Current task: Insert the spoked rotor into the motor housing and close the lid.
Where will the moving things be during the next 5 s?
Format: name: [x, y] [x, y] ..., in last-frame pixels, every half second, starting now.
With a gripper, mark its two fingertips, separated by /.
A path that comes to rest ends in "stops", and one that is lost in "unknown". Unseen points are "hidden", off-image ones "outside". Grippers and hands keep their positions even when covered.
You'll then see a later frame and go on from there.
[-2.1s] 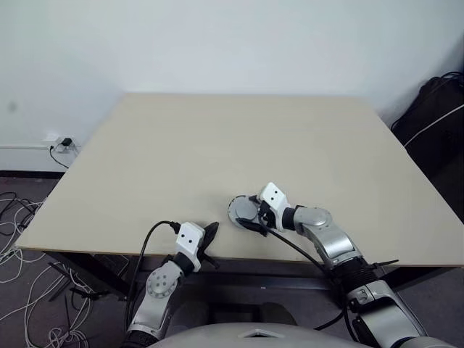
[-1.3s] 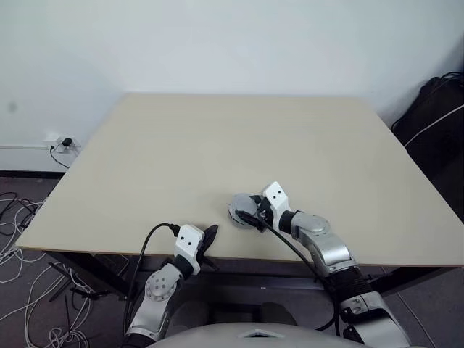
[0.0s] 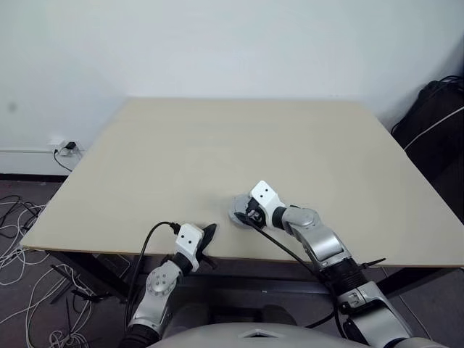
left gripper: [216, 224]/[216, 266] [216, 194]/[218, 231] [225, 191]/[228, 218] [233, 199]/[234, 219] [237, 200]/[236, 219] [238, 203]/[236, 222] [240, 204]/[237, 224] [241, 205]/[239, 225] [240, 205]/[237, 225] stops
right gripper: [235, 213]/[251, 199] [234, 213]/[250, 200] [234, 213]/[250, 200] [234, 213]/[250, 200] [234, 213]/[250, 200] [238, 214]/[255, 203] [247, 213]/[264, 210] [255, 212]/[274, 216] [251, 210]/[261, 220] [252, 207]/[258, 221] [253, 206]/[258, 223]

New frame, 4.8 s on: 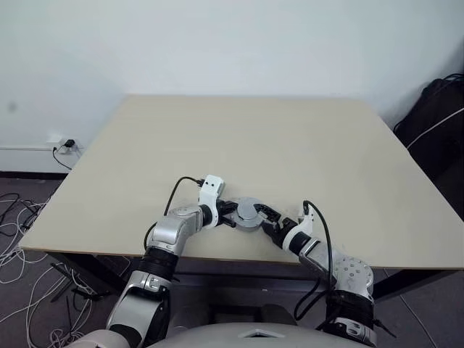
round gray lid: [248, 212] [246, 211] [245, 211] [243, 210] [243, 210] [237, 208] [237, 192] [233, 191] [230, 193] [226, 198] [220, 207]
gray motor housing: [247, 216] [246, 216] [244, 216] [242, 214] [242, 215] [237, 213] [237, 198] [233, 197] [230, 198] [226, 203] [220, 212]
left gripper: [239, 204]/[236, 225] [236, 204]/[234, 224] [234, 203]/[232, 224] [232, 203]/[231, 224] [231, 201]/[233, 225] [196, 188]/[206, 211] [199, 199]/[197, 213] [203, 206]/[201, 218] [206, 205]/[208, 219] [211, 204]/[214, 219] [213, 205]/[213, 222]
right gripper: [254, 205]/[260, 223] [251, 208]/[256, 223] [249, 211]/[253, 223] [249, 213]/[253, 223] [248, 214]/[252, 224] [247, 212]/[250, 223] [249, 198]/[250, 210] [245, 197]/[245, 209] [242, 199]/[243, 211] [238, 203]/[238, 215] [232, 211]/[234, 222]

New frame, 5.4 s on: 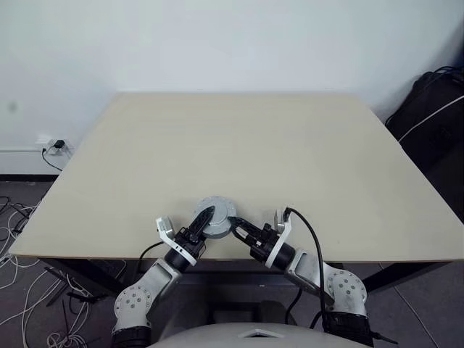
round gray lid: [215, 214] [215, 214] [208, 206] [202, 189] [199, 178] [199, 179] [196, 186] [194, 189] [196, 188] stops
gray motor housing: [215, 219] [215, 220] [208, 210] [202, 192] [199, 182] [199, 182] [196, 190] [194, 193] [196, 192] stops
left gripper: [215, 206]/[212, 224] [215, 207]/[212, 225] [208, 198]/[206, 215] [202, 181]/[201, 197] [200, 170]/[199, 185] [200, 167]/[200, 185] [200, 178]/[200, 193] [192, 192]/[196, 203] [178, 194]/[195, 201] [165, 197]/[194, 200] [162, 198]/[191, 199]
right gripper: [228, 217]/[231, 228] [225, 215]/[231, 229] [229, 211]/[237, 223] [233, 208]/[253, 205] [234, 210]/[258, 202] [233, 213]/[258, 204] [233, 215]/[257, 206] [243, 216]/[269, 210] [266, 215]/[294, 214] [289, 214]/[320, 218] [286, 214]/[318, 217]

